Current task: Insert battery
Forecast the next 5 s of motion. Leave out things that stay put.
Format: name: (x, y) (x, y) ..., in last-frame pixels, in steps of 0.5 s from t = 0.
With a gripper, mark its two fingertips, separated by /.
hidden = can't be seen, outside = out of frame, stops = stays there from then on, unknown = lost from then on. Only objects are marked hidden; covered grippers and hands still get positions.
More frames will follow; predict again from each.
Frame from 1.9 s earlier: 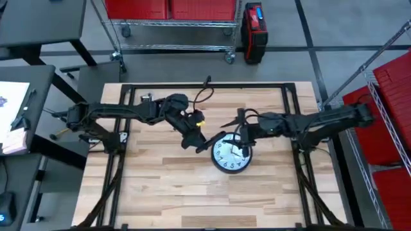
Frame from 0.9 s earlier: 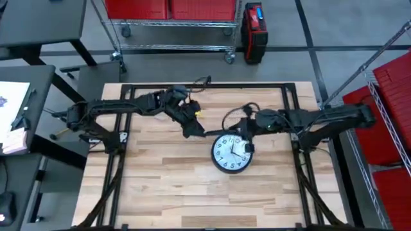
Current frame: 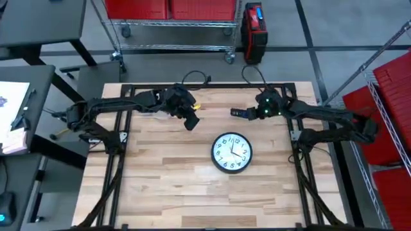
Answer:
left gripper: (186, 112)/(182, 117) (186, 112)/(182, 118) (188, 110)/(184, 116) (191, 120)/(187, 125) (205, 139)/(200, 144) (209, 144)/(205, 148) (214, 145)/(211, 150) (215, 148)/(212, 154) stops
right gripper: (245, 112)/(245, 117) (248, 110)/(247, 116) (251, 110)/(249, 116) (255, 133)/(253, 141) (256, 146)/(252, 153) (255, 153)/(253, 155) (254, 151)/(252, 154) (245, 153)/(249, 155) (242, 153)/(247, 156) stops

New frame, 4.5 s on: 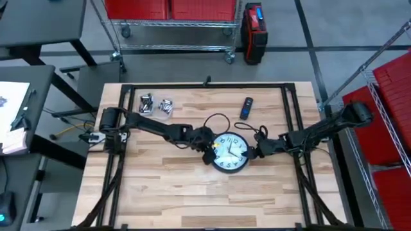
round black wall clock: (229, 152) (229, 152) (228, 151) (231, 151) (232, 153) (231, 153) (230, 153) (232, 153) (236, 152) (235, 153) (253, 161)
right gripper: (241, 154)/(247, 157) (243, 154)/(246, 157) (245, 153)/(246, 157) (248, 152)/(248, 156) (247, 152)/(251, 154) (247, 154)/(250, 156) (243, 157)/(247, 159) (245, 157)/(249, 159) (249, 156)/(253, 158) (250, 154)/(252, 157) (247, 150)/(249, 154)

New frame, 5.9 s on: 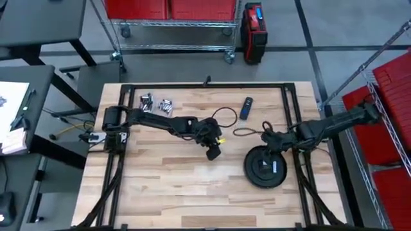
round black wall clock: (265, 167) (265, 168) (264, 169) (252, 166) (238, 158) stops
left gripper: (217, 144)/(213, 149) (217, 144)/(213, 149) (217, 144)/(213, 149) (207, 138)/(203, 142) (194, 129)/(189, 132) (179, 120)/(173, 122) (164, 111)/(158, 112) (148, 103)/(143, 103) stops
right gripper: (264, 159)/(268, 158) (263, 167)/(267, 166) (262, 169)/(266, 167) (250, 164)/(255, 162) (239, 150)/(243, 150) (238, 145)/(243, 149) (238, 141)/(243, 148) (237, 137)/(243, 146) stops

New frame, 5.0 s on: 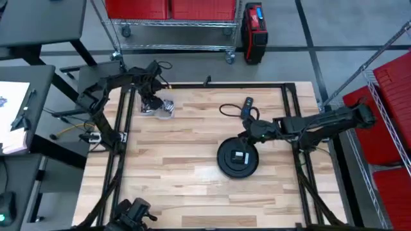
left gripper: (150, 105)/(145, 105) (150, 105)/(145, 105) (150, 104)/(145, 104) (150, 104)/(145, 104) (149, 104)/(146, 104) (149, 103)/(146, 103) (151, 97)/(148, 98) (158, 87)/(155, 88) (176, 82)/(174, 84) (200, 84)/(200, 87) (210, 87)/(210, 89)
right gripper: (238, 135)/(243, 144) (238, 135)/(243, 144) (238, 135)/(243, 143) (238, 133)/(243, 142) (238, 133)/(243, 142) (238, 133)/(243, 142) (238, 133)/(243, 142) (237, 132)/(242, 140) (237, 123)/(239, 131) (238, 109)/(237, 120) (238, 104)/(239, 116)

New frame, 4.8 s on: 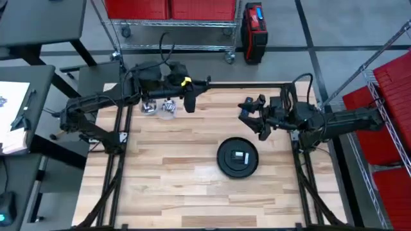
AA battery: (209, 87) (211, 88) (213, 89) (213, 88) (213, 85) (217, 81) (223, 83) (229, 85) stops
left gripper: (209, 86)/(209, 89) (212, 88)/(212, 90) (214, 90)/(215, 92) (214, 89)/(215, 91) (215, 86)/(215, 89) (219, 82)/(219, 84) (225, 84)/(225, 86) (231, 86)/(231, 89) stops
right gripper: (238, 105)/(238, 117) (239, 103)/(240, 115) (240, 100)/(241, 112) (241, 98)/(242, 112) (240, 99)/(242, 113) (238, 96)/(234, 113) (238, 92)/(231, 105) (238, 89)/(229, 98) (237, 87)/(228, 95) (236, 88)/(227, 95) (233, 89)/(228, 94)

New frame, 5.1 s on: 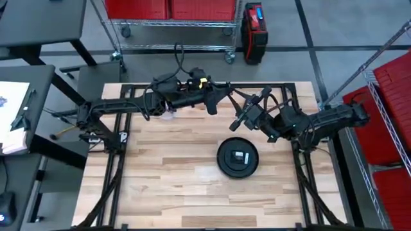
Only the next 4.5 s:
AA battery: (230, 87) (229, 87) (230, 87) (229, 86) (228, 86) (228, 87) (233, 85) (226, 104) (219, 115) (219, 116)
left gripper: (232, 88)/(232, 90) (232, 88)/(232, 90) (233, 88)/(233, 91) (233, 88)/(233, 90) (231, 88)/(231, 90) (231, 87)/(232, 91) (221, 88)/(223, 95) (216, 96)/(215, 106) (219, 108)/(217, 118) (221, 112)/(219, 120)
right gripper: (232, 89)/(228, 94) (232, 90)/(229, 94) (232, 90)/(229, 95) (233, 88)/(229, 94) (232, 88)/(229, 93) (232, 89)/(229, 93) (237, 87)/(234, 90) (231, 105)/(228, 109) (224, 115)/(222, 119) (223, 116)/(221, 120)

